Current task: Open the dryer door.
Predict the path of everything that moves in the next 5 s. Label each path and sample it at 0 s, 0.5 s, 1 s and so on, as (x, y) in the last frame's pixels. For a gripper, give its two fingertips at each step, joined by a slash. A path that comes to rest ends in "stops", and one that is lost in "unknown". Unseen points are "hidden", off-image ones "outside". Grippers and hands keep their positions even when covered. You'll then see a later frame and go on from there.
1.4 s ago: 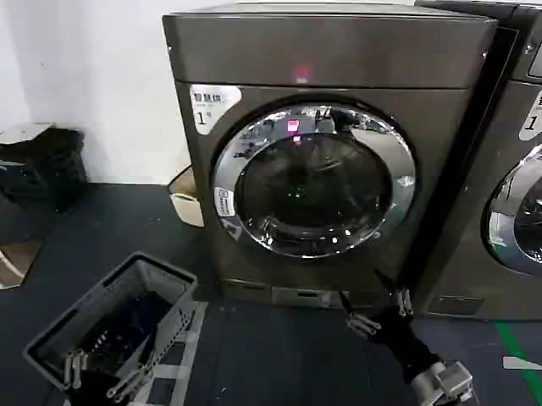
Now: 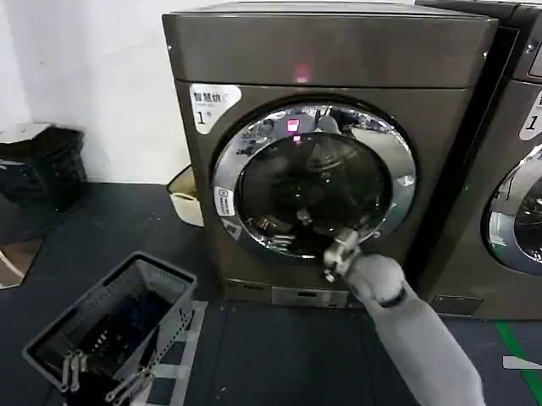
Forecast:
round chrome-rimmed dryer door: (314, 181) (314, 181) (314, 181) (313, 186) (313, 202) (326, 221) (341, 241) (358, 258) (376, 268) (418, 277) (472, 281)
robot's left gripper: (112, 315)/(158, 326) (112, 315)/(160, 327) (115, 316)/(161, 329) (108, 316)/(150, 325) (80, 263)/(116, 266) (94, 227)/(123, 234) (172, 233)/(193, 247) (242, 237)/(262, 256) (313, 257)/(332, 283) (368, 270)/(389, 303) (423, 272)/(448, 307)
robot's right gripper: (253, 210)/(274, 190) (230, 204)/(251, 185) (220, 206)/(240, 187) (221, 230)/(238, 208) (244, 278)/(252, 247) (277, 332)/(274, 292) (332, 377)/(319, 325) (411, 319)/(410, 281) outside outside outside

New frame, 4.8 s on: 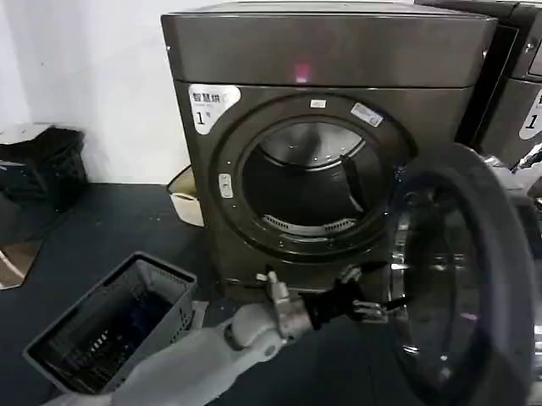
round chrome-rimmed dryer door: (463, 283) (484, 277) (504, 261) (511, 248) (513, 234) stops
robot's left gripper: (396, 267)/(420, 300) (454, 260)/(482, 296) (470, 259)/(498, 292) (432, 240)/(457, 267) (445, 239)/(472, 269) (465, 244)/(497, 282) (341, 250)/(363, 284) (243, 275)/(260, 305) (162, 296)/(174, 328) (104, 317)/(111, 352) (75, 321)/(80, 355)

